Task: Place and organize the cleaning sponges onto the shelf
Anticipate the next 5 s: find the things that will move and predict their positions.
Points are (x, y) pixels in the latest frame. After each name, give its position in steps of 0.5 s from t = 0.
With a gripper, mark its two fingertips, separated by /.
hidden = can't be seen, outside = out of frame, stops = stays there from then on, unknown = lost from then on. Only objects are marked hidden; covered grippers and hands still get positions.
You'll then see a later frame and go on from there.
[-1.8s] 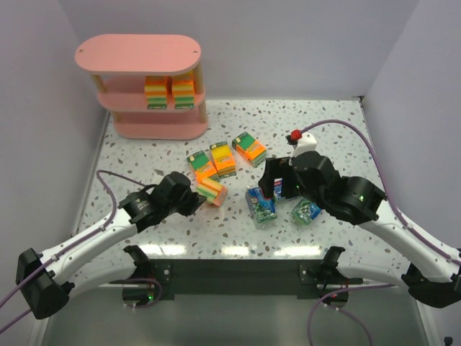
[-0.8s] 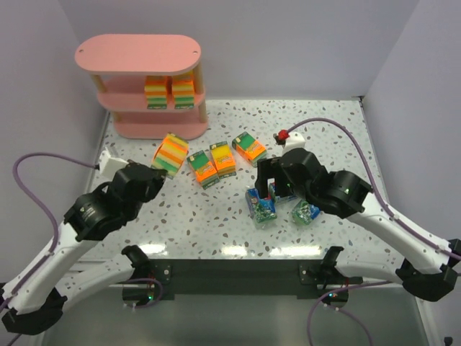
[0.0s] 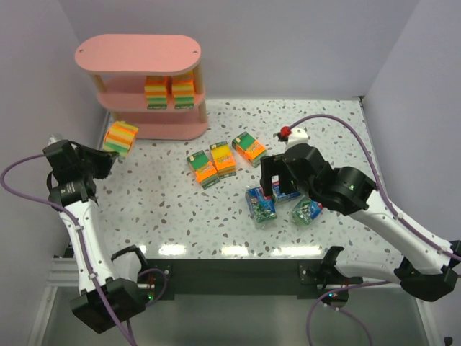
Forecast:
multicolored striped sponge pack: (120, 138) (113, 117) (114, 106) (122, 103) (125, 97) (127, 92) (129, 90) stops
robot's left gripper: (116, 153)/(116, 153) (106, 131)/(106, 131) (108, 124)/(108, 124) (124, 123)/(124, 123) (120, 113)/(120, 113) (130, 108)/(130, 108) (132, 111)/(132, 107) (133, 110)/(132, 105) (135, 113)/(134, 107) (146, 140)/(148, 122) (159, 177)/(168, 162)
robot's right gripper: (261, 181)/(289, 173) (263, 179)/(290, 171) (263, 179)/(291, 171) (264, 179)/(291, 172) (268, 179)/(296, 173) (268, 179)/(297, 172) (268, 179)/(297, 172) (270, 181)/(298, 174) (270, 181)/(299, 175) (265, 190)/(293, 183) (255, 213)/(279, 204)

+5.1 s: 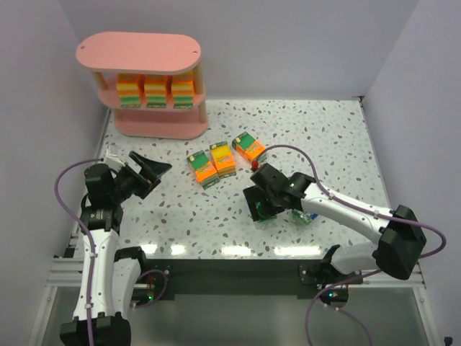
blue-wrapped green sponge pack: (261, 205) (258, 204) (237, 199) (217, 197) stops
robot's left gripper: (159, 180)/(169, 165) (160, 188)/(172, 175) (159, 198)/(173, 185) (159, 203)/(174, 190) (164, 211)/(177, 197) (188, 212)/(206, 204) (213, 227)/(232, 214) (221, 212)/(227, 202) (215, 220)/(222, 208) (209, 212)/(213, 201) (212, 206)/(212, 206)
robot's right gripper: (254, 216)/(278, 207) (249, 218)/(272, 210) (231, 210)/(250, 204) (204, 201)/(227, 198) (204, 202)/(222, 206) (206, 186)/(223, 190) (255, 167)/(277, 174) (266, 177)/(290, 183) stops

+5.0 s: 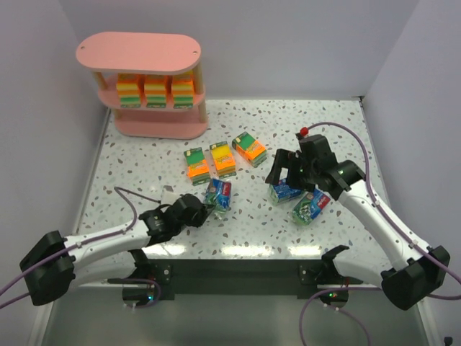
blue-wrapped green sponge pack: (218, 196) (204, 179) (180, 154) (178, 138) (177, 123) (183, 120) stops
robot's left gripper: (212, 206)/(212, 206) (202, 195)/(202, 195) (174, 163)/(174, 163) (171, 147)/(171, 147) (172, 126)/(172, 126) (178, 125)/(178, 125) (178, 128)/(178, 116) (174, 131)/(174, 115) (194, 153)/(202, 140) (194, 179)/(204, 168) (190, 191)/(201, 180)
robot's right gripper: (267, 181)/(291, 185) (267, 180)/(291, 185) (270, 180)/(295, 185) (277, 182)/(303, 186) (282, 184)/(308, 188) (283, 184)/(309, 188) (283, 184)/(309, 188) (284, 184)/(310, 188) (277, 181)/(302, 187) (272, 168)/(294, 180) (286, 181)/(293, 185)

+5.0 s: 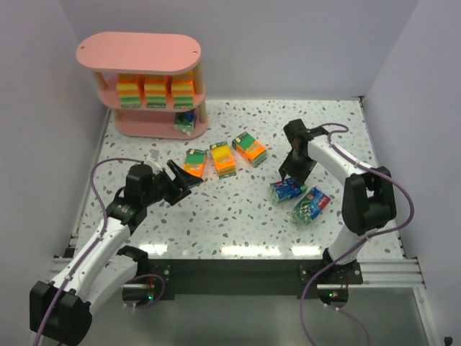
blue-wrapped green sponge pack: (287, 190) (275, 193) (241, 184) (241, 188) (245, 193) (248, 197) (248, 197) (248, 197) (243, 194) (236, 190) (212, 186)
robot's left gripper: (191, 191)/(201, 180) (189, 191)/(200, 180) (187, 194)/(198, 183) (188, 193)/(198, 182) (203, 199)/(213, 191) (234, 206)/(242, 197) (242, 200)/(248, 193) (236, 213)/(244, 203) (236, 209)/(242, 201) (237, 204)/(237, 204) (201, 200)/(201, 200)
robot's right gripper: (284, 180)/(294, 185) (285, 190)/(285, 190) (249, 178)/(249, 178) (257, 197)/(259, 198) (264, 199)/(279, 205) (267, 194)/(284, 201) (271, 195)/(289, 202) stops

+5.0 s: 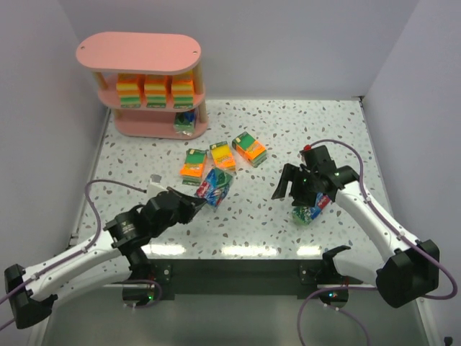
blue-wrapped green sponge pack: (215, 187) (169, 165) (145, 152) (144, 136) (155, 128) (162, 122) stops
blue-wrapped green sponge pack: (310, 206) (310, 206) (310, 206) (310, 206) (310, 206) (310, 206) (310, 206) (310, 206) (310, 206) (307, 207) (276, 204)
robot's left gripper: (205, 200)/(205, 200) (174, 180)/(174, 180) (139, 161)/(139, 161) (138, 145)/(138, 145) (147, 127)/(147, 127) (158, 123)/(158, 123) (161, 123)/(161, 121) (158, 129)/(157, 114) (170, 139)/(174, 123) (176, 172)/(184, 158) (173, 190)/(184, 178)
robot's right gripper: (273, 197)/(292, 203) (273, 196)/(292, 203) (273, 193)/(292, 199) (275, 193)/(294, 198) (279, 194)/(299, 199) (280, 190)/(300, 196) (280, 190)/(300, 196) (280, 192)/(300, 197) (302, 189)/(327, 199) (299, 198)/(321, 211) (265, 200)/(282, 208)

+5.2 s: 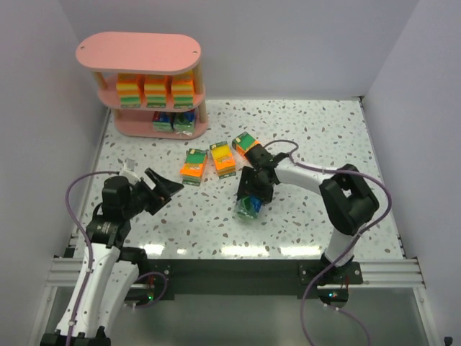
blue-wrapped green sponge pack: (250, 201) (219, 200) (219, 200) (219, 200) (215, 199) (208, 197) (209, 197) (211, 196) (209, 192) (194, 180) (173, 157)
robot's left gripper: (170, 198)/(182, 185) (176, 203)/(186, 193) (204, 203)/(204, 203) (214, 211)/(214, 211) (205, 222)/(206, 222) (194, 224)/(201, 211) (198, 216)/(203, 206) (191, 209)/(195, 202) (201, 203)/(201, 203) (177, 189)/(177, 189) (152, 160)/(152, 160)
robot's right gripper: (239, 199)/(256, 204) (208, 188)/(230, 195) (249, 187)/(249, 188) (241, 215)/(241, 215) (214, 215)/(214, 215) (219, 219)/(220, 219) (224, 223)/(224, 223) (229, 228)/(229, 228) (233, 229)/(233, 229) (244, 225)/(244, 225) (251, 218)/(251, 218)

